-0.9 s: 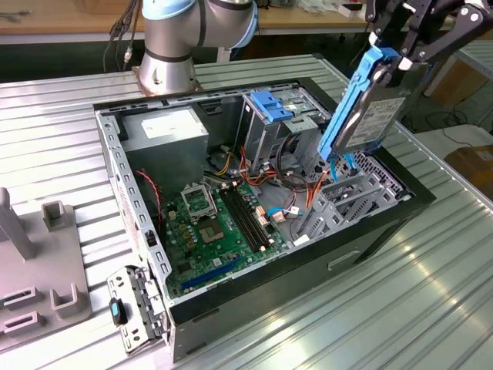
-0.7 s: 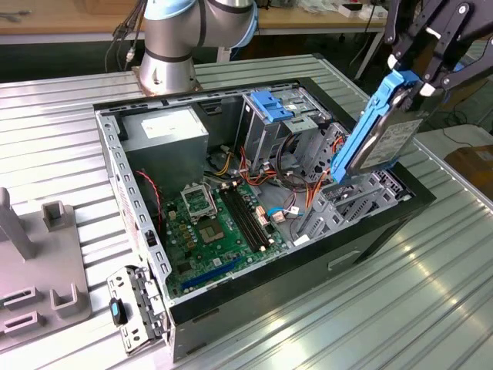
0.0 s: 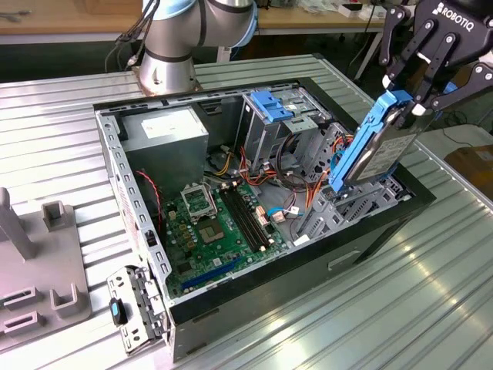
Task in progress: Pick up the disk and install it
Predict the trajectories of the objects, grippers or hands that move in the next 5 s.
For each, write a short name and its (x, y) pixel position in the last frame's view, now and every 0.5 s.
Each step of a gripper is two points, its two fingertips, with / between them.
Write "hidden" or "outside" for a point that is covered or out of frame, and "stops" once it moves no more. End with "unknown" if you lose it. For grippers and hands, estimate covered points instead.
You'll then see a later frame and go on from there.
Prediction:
hard disk in blue caddy: (384, 141) (382, 146) (377, 147) (376, 149) (375, 151) (374, 153) (372, 156) (370, 159) (366, 165) (363, 169) (360, 173)
gripper: (384, 108)/(400, 123) (383, 117)/(397, 131) (376, 116)/(390, 130) (376, 120)/(390, 134) (374, 120)/(389, 134) (373, 122)/(388, 136) (373, 124)/(387, 138) (369, 129)/(383, 143) (364, 138)/(377, 151) (363, 140)/(376, 154) (361, 144)/(374, 158)

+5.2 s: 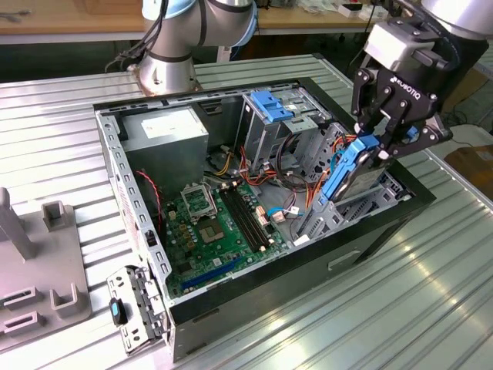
hard disk in blue caddy: (359, 175) (356, 178) (352, 184) (346, 194) (337, 208) stops
gripper: (359, 147)/(372, 160) (355, 153)/(367, 167) (350, 161)/(362, 175) (349, 164)/(361, 177) (347, 162)/(363, 179) (347, 160)/(365, 180) (352, 157)/(369, 176) (351, 157)/(368, 176) (351, 157)/(368, 176) (351, 157)/(368, 176) (350, 152)/(367, 170)

